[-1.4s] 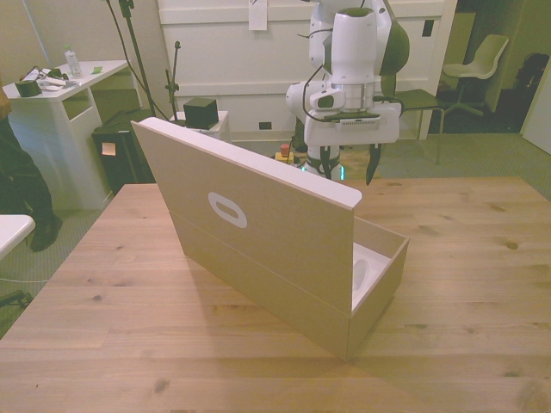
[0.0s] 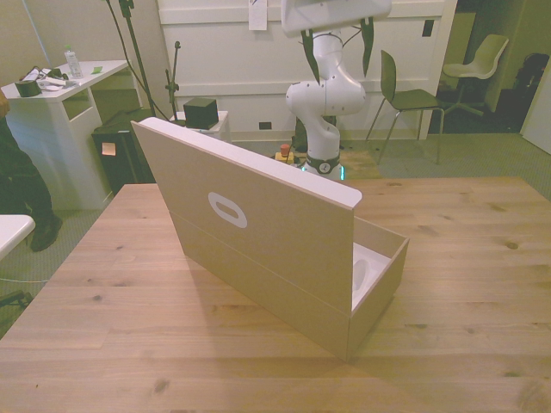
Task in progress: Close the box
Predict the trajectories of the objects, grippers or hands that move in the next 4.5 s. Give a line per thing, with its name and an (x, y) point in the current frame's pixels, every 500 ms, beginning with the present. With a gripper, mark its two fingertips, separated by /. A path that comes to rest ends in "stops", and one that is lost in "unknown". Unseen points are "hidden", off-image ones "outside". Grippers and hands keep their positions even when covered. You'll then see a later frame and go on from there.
gripper: (326, 83)/(368, 75) (271, 33)/(316, 20) (203, 18)/(244, 1) (142, 16)/(176, 1) (108, 17)/(140, 4) (78, 40)/(105, 32) (53, 64)/(77, 61) (46, 90)/(70, 90) (70, 120)/(99, 119) (94, 143)/(126, 135)

